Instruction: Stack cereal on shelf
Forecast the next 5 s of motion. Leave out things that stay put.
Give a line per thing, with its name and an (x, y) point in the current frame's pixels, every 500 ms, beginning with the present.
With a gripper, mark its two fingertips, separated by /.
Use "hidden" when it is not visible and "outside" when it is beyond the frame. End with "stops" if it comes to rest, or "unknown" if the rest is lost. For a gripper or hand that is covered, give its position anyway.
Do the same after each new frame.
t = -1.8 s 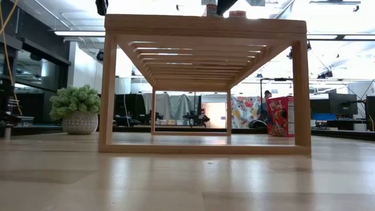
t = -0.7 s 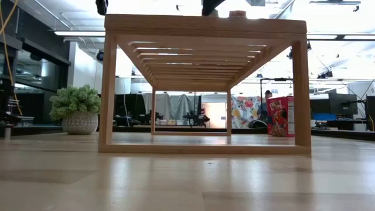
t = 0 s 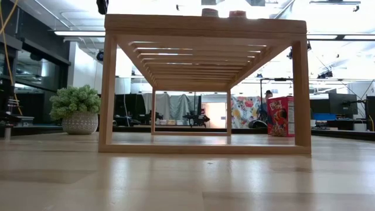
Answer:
red cereal box: (282, 117) (282, 117) (282, 117) (282, 117) (282, 117) (282, 117) (282, 116) (281, 100) (279, 47) (277, 4) (270, 4)
robot's left gripper: outside outside outside outside outside (138, 1)/outside (136, 10)/(136, 10) (136, 11)/(136, 11) (136, 12)/(136, 12) (137, 9)/(137, 8) (138, 7)/(138, 7)
robot's right gripper: outside (232, 4)/(233, 6) (261, 30)/(273, 32) (272, 78)/(284, 81) (272, 97)/(284, 96) (270, 108)/(282, 107) (272, 113)/(283, 111) (279, 110)/(284, 108) (278, 45)/(282, 48) outside (272, 5)/(281, 12)

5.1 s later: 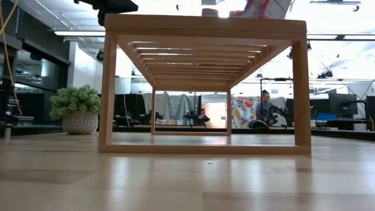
red cereal box: (268, 4) (265, 4) (262, 4) (255, 4) (250, 4) (246, 4) (244, 4) (243, 4) (244, 4) stops
robot's left gripper: (138, 7)/(138, 7) (138, 7)/(138, 7) (137, 8)/(137, 8) (138, 9)/(138, 9) (138, 9)/(138, 9) (137, 9)/(137, 9) (137, 9)/(137, 9) (137, 9)/(137, 9) (137, 9)/(137, 9) (137, 9)/(137, 9) outside
robot's right gripper: (268, 4)/(277, 11) (260, 13)/(269, 20) (256, 13)/(267, 20) (247, 3)/(263, 16) outside/(254, 3) outside (270, 36)/(270, 36) (262, 29)/(262, 29) (262, 25)/(262, 25) (276, 19)/(276, 19) outside

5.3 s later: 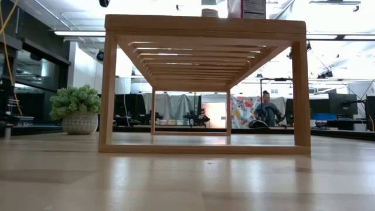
robot's right gripper: outside (281, 1)/(281, 1) (290, 11)/(290, 11) (293, 13)/(293, 13) stops

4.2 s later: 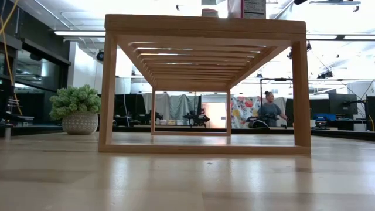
robot's left gripper: outside outside outside outside outside outside outside outside (188, 25)/(188, 25) (189, 33)/(189, 33) (192, 33)/(192, 33)
robot's right gripper: (294, 14)/(294, 14) (294, 14)/(294, 14) (294, 15)/(294, 15) (294, 15)/(294, 15) (294, 15)/(294, 15) (294, 14)/(294, 15) (293, 16)/(293, 16) (293, 18)/(293, 18) (293, 18)/(293, 18) (291, 14)/(292, 14) (282, 15)/(282, 15)

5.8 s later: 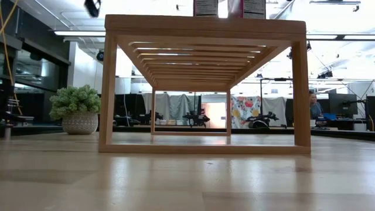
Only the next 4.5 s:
robot's left gripper: outside (91, 8)/(91, 8) (90, 25)/(90, 25) (90, 32)/(90, 32) stops
robot's right gripper: (286, 13)/(286, 13) (289, 10)/(289, 10) (311, 2)/(311, 2) (312, 6)/(312, 6) (302, 38)/(302, 38) (298, 58)/(298, 58) stops

